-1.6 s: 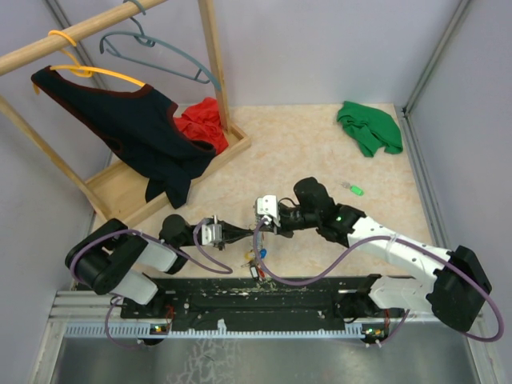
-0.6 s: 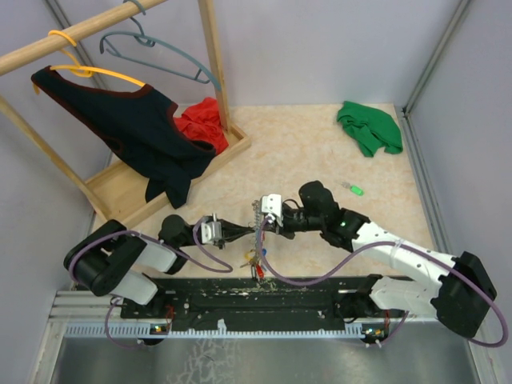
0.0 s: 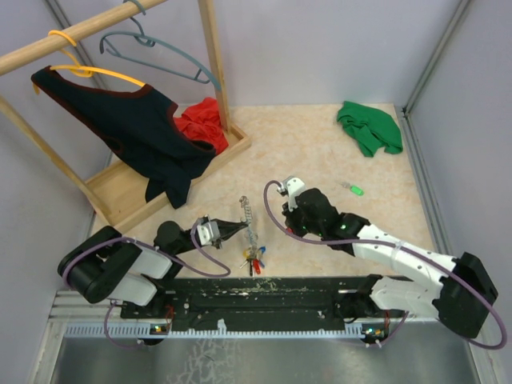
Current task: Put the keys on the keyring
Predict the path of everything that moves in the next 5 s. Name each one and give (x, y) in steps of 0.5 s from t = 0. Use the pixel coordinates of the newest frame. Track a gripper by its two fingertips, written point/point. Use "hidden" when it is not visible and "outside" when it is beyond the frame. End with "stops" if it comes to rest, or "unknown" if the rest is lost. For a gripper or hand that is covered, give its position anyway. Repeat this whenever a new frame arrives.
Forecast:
key with red tag: (289, 230) (289, 227) (288, 224) (289, 219) (290, 219) (290, 219) (290, 219) (290, 219) (290, 219) (282, 219) (272, 220)
robot's right gripper: (286, 222)/(287, 222) (286, 216)/(287, 216) (283, 211)/(284, 210) (278, 209)/(289, 204) (277, 211)/(285, 205) (283, 219)/(287, 215) (284, 218)/(286, 216) (284, 218)/(286, 216) (284, 216)/(285, 216) (282, 214)/(282, 213) (271, 219)/(271, 218)

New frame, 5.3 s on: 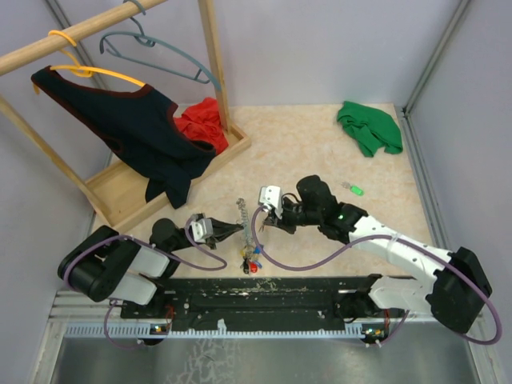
key with red tag: (264, 225) (260, 228) (257, 231) (254, 234) stops
robot's right gripper: (264, 222)/(264, 221) (256, 230)/(256, 229) (253, 231)/(253, 230) (251, 231)/(251, 230) (252, 229)/(252, 229) (252, 231)/(252, 230) stops

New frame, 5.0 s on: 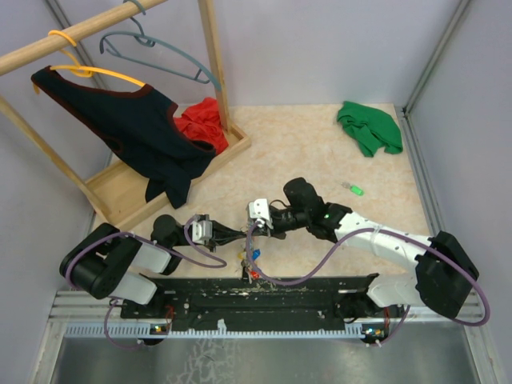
large metal keyring with coloured keys: (250, 242) (250, 242) (250, 242) (251, 240) (252, 239) (253, 240) (254, 242) (255, 241) (256, 241) (257, 240) (260, 240)
robot's left gripper: (247, 234)/(247, 234) (247, 234)/(247, 234) (247, 231)/(247, 231) (247, 227)/(247, 227) (249, 222)/(249, 222) (245, 219)/(245, 220) (247, 220)/(248, 225) (254, 222)/(254, 228) (258, 221)/(258, 227) (258, 224)/(258, 226) (257, 223)/(257, 223)
robot's right gripper: (251, 234)/(251, 233) (250, 232)/(250, 231) (250, 231)/(250, 231) (250, 227)/(250, 226) (252, 225)/(252, 224) (258, 225)/(258, 224) (261, 224)/(260, 223) stops

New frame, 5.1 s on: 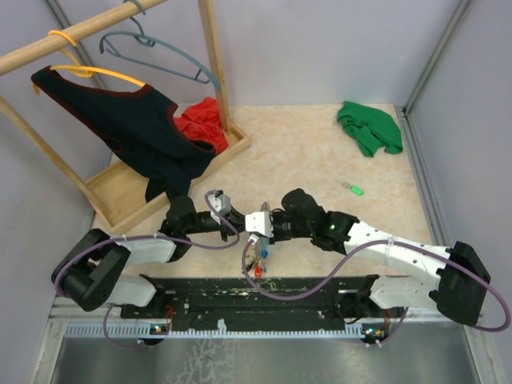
robot's left gripper: (257, 223)/(257, 223) (254, 220)/(254, 220) (250, 214)/(252, 219) (251, 216)/(253, 224) (257, 221)/(258, 229) (260, 224)/(260, 228) (260, 223)/(260, 223) (260, 223)/(260, 223) (258, 221)/(258, 221) (254, 217)/(256, 225) (257, 217)/(259, 226)

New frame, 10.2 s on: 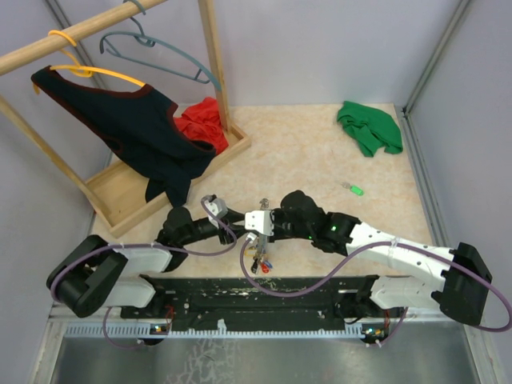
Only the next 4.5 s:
robot's right gripper: (267, 221)/(267, 220) (266, 224)/(266, 223) (264, 230)/(264, 229) (266, 236)/(267, 228) (269, 219)/(272, 211) (262, 219)/(264, 211) (261, 217)/(261, 216) stops

